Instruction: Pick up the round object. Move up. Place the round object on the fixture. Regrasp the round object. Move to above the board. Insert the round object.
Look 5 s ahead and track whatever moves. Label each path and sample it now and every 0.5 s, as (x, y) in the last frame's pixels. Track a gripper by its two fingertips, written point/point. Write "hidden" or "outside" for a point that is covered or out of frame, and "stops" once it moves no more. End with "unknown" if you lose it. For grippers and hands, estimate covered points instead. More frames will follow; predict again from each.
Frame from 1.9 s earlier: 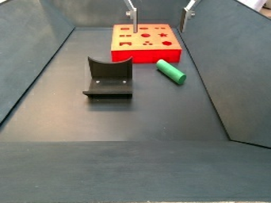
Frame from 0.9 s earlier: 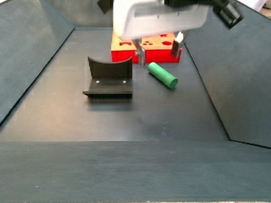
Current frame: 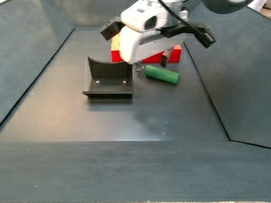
green cylinder: (162, 75) (162, 75) (163, 75) (164, 73) (164, 70) (166, 65) (168, 48) (171, 32) (174, 12) (164, 16) (147, 17)
gripper: (142, 77)/(162, 67) (152, 74)/(172, 65) (157, 80)/(165, 76) (157, 81)/(165, 77) (158, 81)/(167, 76) (159, 72)/(168, 68) (160, 59)/(169, 56) (162, 42)/(172, 39) (165, 21)/(176, 19) (150, 22)/(165, 21) (136, 23)/(153, 24)

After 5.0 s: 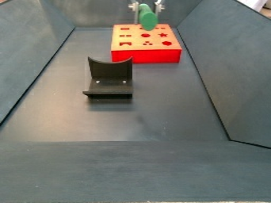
green cylinder: (147, 17) (131, 17) (116, 16) (108, 16) (108, 16) (110, 36) (110, 63) (109, 72) stops
gripper: (136, 23)/(153, 24) (122, 24)/(140, 25) (108, 21)/(124, 23) (100, 20)/(116, 20) (100, 18)/(116, 19) (102, 38)/(117, 38) (102, 64)/(116, 63) (93, 68)/(123, 68) (88, 48)/(121, 48) (87, 25)/(121, 24) (89, 6)/(124, 4)

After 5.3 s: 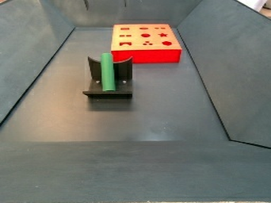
green cylinder: (108, 72) (108, 72) (108, 72) (108, 72) (108, 72) (108, 72) (108, 72) (108, 72) (108, 68) (109, 58) (109, 42)
gripper: (88, 7)/(124, 5) (88, 9)/(124, 6) (89, 8)/(125, 6) (89, 7)/(126, 5) (88, 6)/(127, 3) (90, 11)/(128, 7) (95, 38)/(129, 35) (96, 58)/(128, 56) (102, 69)/(121, 68) (103, 59)/(118, 58) (101, 38)/(119, 35)

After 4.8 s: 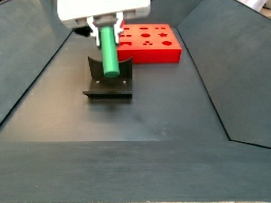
green cylinder: (109, 52) (109, 26) (112, 2) hidden hidden hidden hidden hidden hidden hidden hidden
gripper: (102, 48)/(118, 46) (100, 23)/(119, 20) outside outside outside outside outside outside outside stops

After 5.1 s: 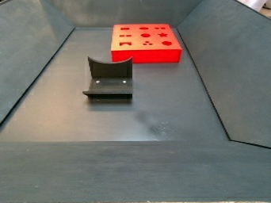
green cylinder: hidden hidden hidden hidden (139, 7) (141, 9) (142, 12) (143, 15) (144, 17) (145, 20) (145, 20)
gripper: outside outside outside outside (134, 0)/(145, 1) (135, 5)/(146, 6) (136, 9)/(147, 9) (139, 10)/(150, 11) (140, 15)/(151, 15) (140, 16)/(150, 16) (137, 16)/(147, 16)

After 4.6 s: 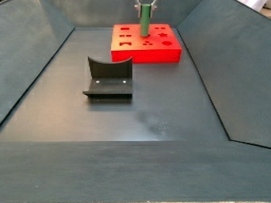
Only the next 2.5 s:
green cylinder: (145, 20) (145, 20) (146, 19) (146, 22) (147, 25) (143, 33)
gripper: (139, 16)/(150, 16) (138, 16)/(148, 16) (140, 15)/(151, 15) (140, 15)/(151, 16) (141, 22)/(152, 22) (138, 30)/(148, 30)

